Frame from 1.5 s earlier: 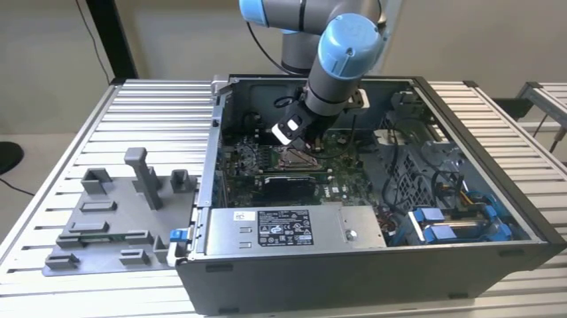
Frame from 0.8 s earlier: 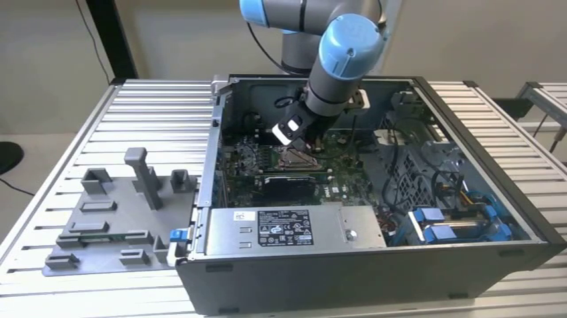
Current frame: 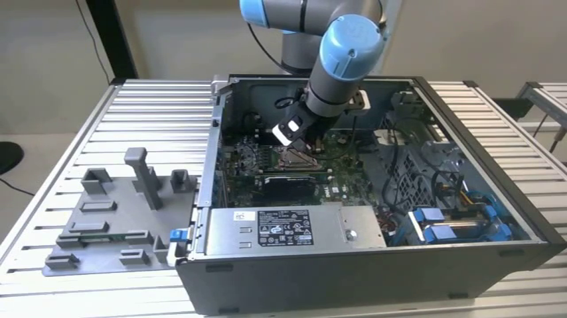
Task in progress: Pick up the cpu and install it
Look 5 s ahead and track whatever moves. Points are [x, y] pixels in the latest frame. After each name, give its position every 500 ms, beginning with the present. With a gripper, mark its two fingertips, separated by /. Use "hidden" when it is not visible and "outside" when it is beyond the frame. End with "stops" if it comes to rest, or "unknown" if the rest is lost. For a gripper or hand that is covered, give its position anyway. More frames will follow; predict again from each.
gripper: [302, 145]/[302, 145] [302, 145]/[302, 145] [302, 145]/[302, 145] [303, 145]/[303, 145] [303, 146]/[303, 146] [304, 145]/[304, 145] [304, 142]/[304, 142] [304, 139]/[304, 139] [300, 139]/[300, 139] [294, 140]/[294, 140] [288, 140]/[288, 140]

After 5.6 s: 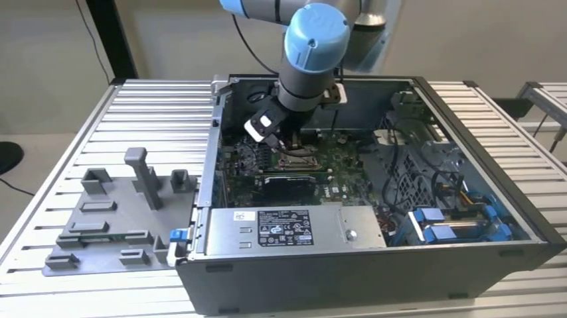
gripper: [282, 140]/[282, 140] [276, 138]/[276, 138] [276, 138]/[276, 138] [280, 140]/[280, 140] [287, 140]/[287, 140] [290, 140]/[290, 140] [292, 140]/[292, 140] [294, 140]/[294, 140] stops

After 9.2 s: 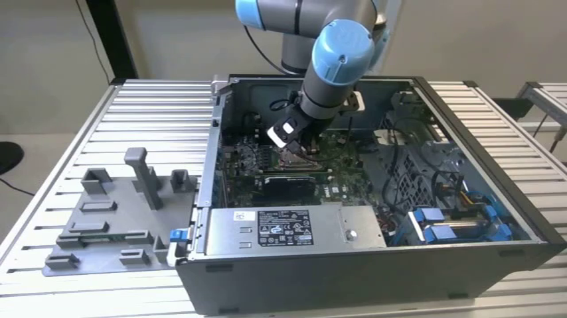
gripper: [298, 144]/[298, 144] [299, 144]/[299, 144] [299, 138]/[299, 138] [296, 131]/[296, 131] [288, 127]/[288, 127] [281, 127]/[281, 127] [276, 129]/[276, 129] [276, 132]/[276, 132] [275, 136]/[275, 136] stops

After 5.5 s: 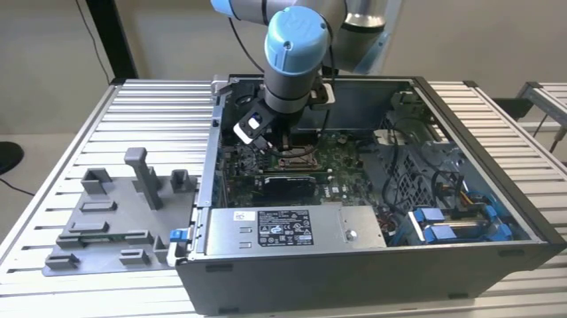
gripper: [275, 141]/[275, 141] [276, 141]/[276, 141] [279, 141]/[279, 141] [280, 141]/[280, 141] [281, 142]/[281, 142] [282, 142]/[282, 142] [284, 143]/[284, 143] [285, 143]/[285, 143] stops

